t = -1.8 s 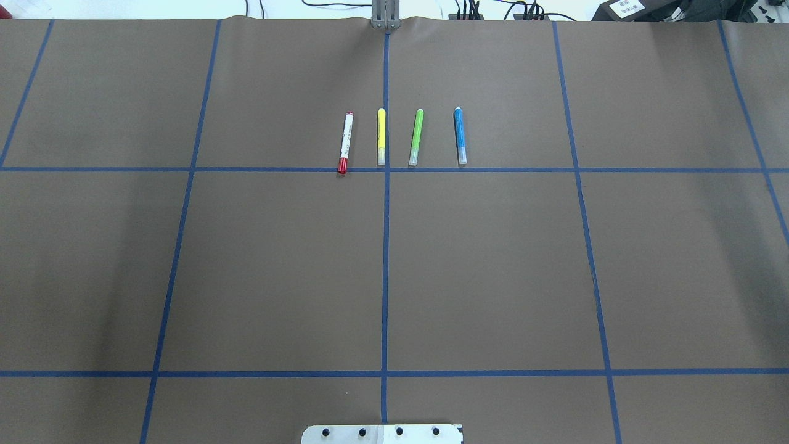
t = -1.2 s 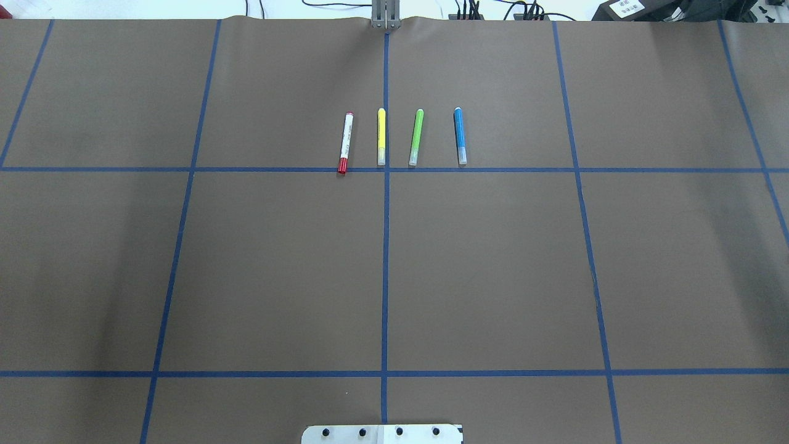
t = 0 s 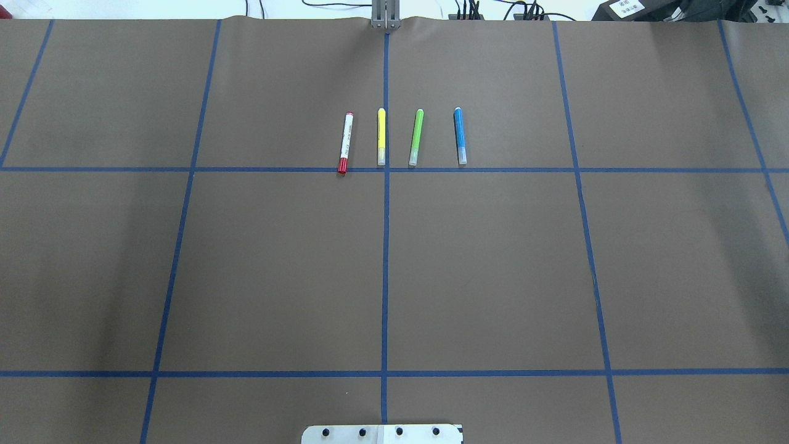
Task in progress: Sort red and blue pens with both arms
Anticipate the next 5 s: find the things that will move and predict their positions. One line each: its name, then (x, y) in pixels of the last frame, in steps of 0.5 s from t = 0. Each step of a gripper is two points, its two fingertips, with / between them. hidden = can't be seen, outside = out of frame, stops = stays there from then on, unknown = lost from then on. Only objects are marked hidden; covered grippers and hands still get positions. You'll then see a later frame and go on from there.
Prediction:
robot's left gripper: outside outside outside outside outside outside outside/(43, 89) (129, 65)/(174, 73) (254, 102)/(299, 106) (310, 125)/(353, 126) (322, 141)/(361, 144)
robot's right gripper: outside outside outside outside outside outside outside (745, 127)/outside (721, 120)/(766, 120) (680, 121)/(725, 122) (633, 116)/(678, 119)

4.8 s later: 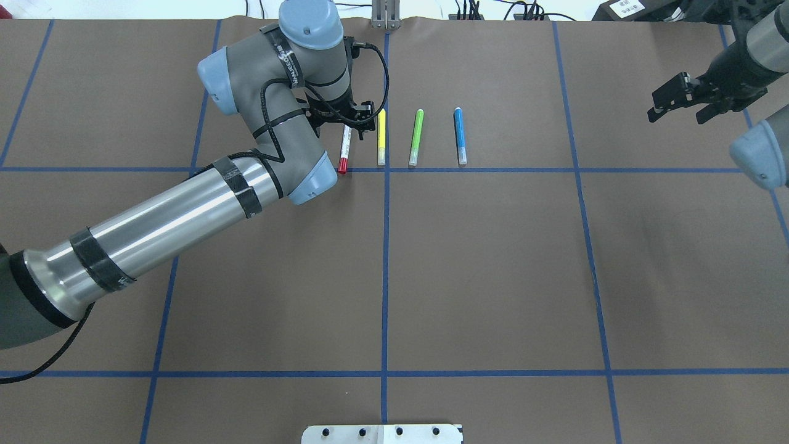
white pen with red cap: (345, 143) (345, 143) (345, 143) (345, 143) (345, 143) (343, 140) (327, 111) (283, 87) (231, 73) (211, 71) (208, 73)
robot's left gripper: (320, 136)/(360, 138) (324, 147)/(362, 149) (328, 153)/(360, 155) (332, 157)/(356, 158) (334, 159)/(352, 160) (340, 157)/(347, 157) (323, 128)/(330, 128) (278, 104)/(286, 104) (219, 90)/(227, 90) (204, 93)/(212, 92) (202, 93)/(211, 93)
robot's right gripper: (650, 118)/(695, 120) (616, 112)/(661, 115) (607, 108)/(652, 111) (606, 107)/(651, 111) (605, 107)/(651, 112) (605, 106)/(651, 111) (588, 103)/(633, 108) (515, 114)/(560, 116) (471, 122)/(513, 122) (453, 138)/(493, 139) (449, 145)/(486, 145)

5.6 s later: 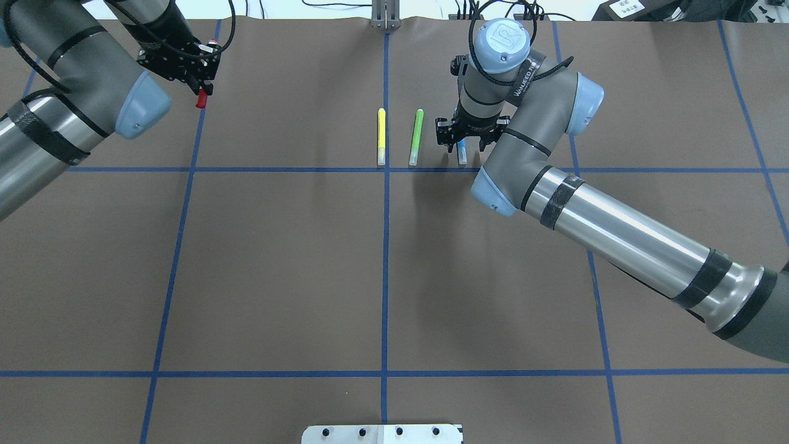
white pen with red cap: (208, 74) (208, 74) (208, 75) (200, 73) (185, 70) (147, 60) hidden hidden hidden hidden hidden
blue pen: (460, 136) (461, 136) (462, 136) (472, 127) (490, 109) (587, 109) (700, 125) (766, 134) hidden hidden hidden
robot's left gripper: (202, 94)/(211, 94) (203, 94)/(211, 94) (202, 94)/(211, 94) (202, 95)/(210, 95) (184, 92)/(193, 92) (117, 80)/(126, 81) (3, 105)/(12, 108) outside outside outside outside
robot's right gripper: (450, 148)/(481, 147) (453, 151)/(478, 150) (456, 150)/(470, 149) (455, 142)/(462, 142) (481, 120)/(489, 119) (582, 116)/(591, 114) (709, 130)/(719, 125) outside outside outside outside

